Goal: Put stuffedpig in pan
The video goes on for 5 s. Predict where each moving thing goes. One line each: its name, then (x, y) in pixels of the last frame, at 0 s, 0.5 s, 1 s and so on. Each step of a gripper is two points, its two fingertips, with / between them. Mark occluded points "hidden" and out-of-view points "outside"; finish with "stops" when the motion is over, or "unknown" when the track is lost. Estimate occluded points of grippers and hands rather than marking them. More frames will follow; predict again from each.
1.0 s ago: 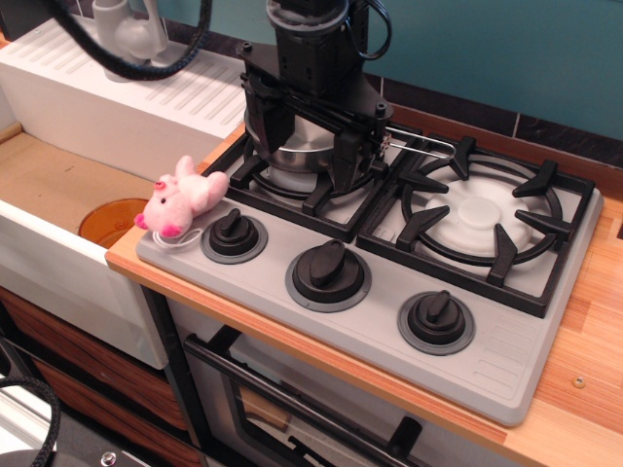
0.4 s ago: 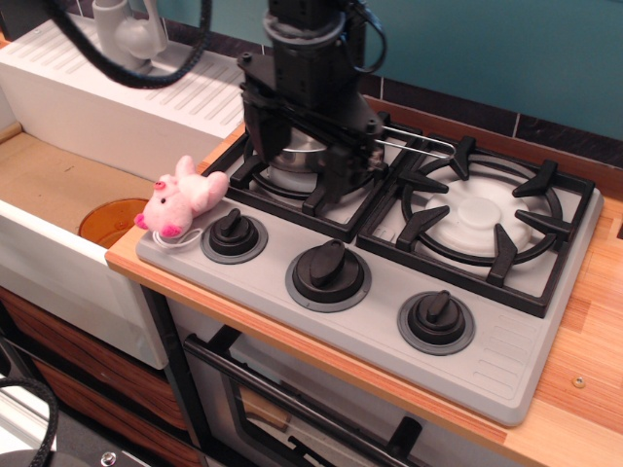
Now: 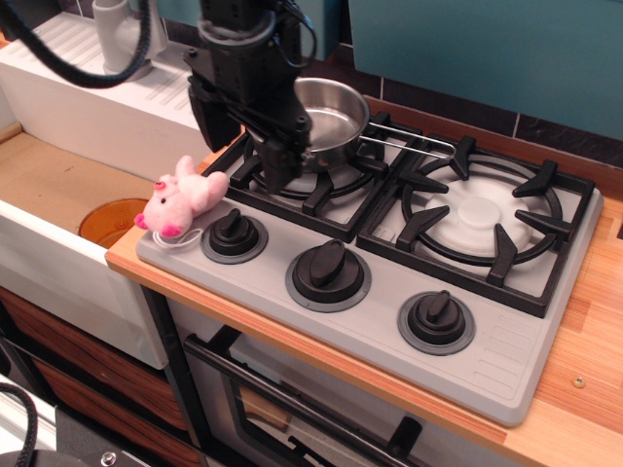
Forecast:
pink stuffed pig: (181, 199) (181, 199) (181, 199) (178, 202) (172, 197) (174, 188) (189, 119) (242, 94) (295, 69) (298, 116) (304, 114)
black robot gripper: (222, 147)/(277, 190) (176, 143)/(226, 186) (149, 152)/(196, 195) (150, 175)/(191, 213) (156, 209)/(185, 232) (155, 200)/(181, 221) (172, 135)/(198, 154) (223, 108)/(251, 126) (274, 82)/(304, 98) (272, 70)/(322, 104) (278, 76)/(330, 110)

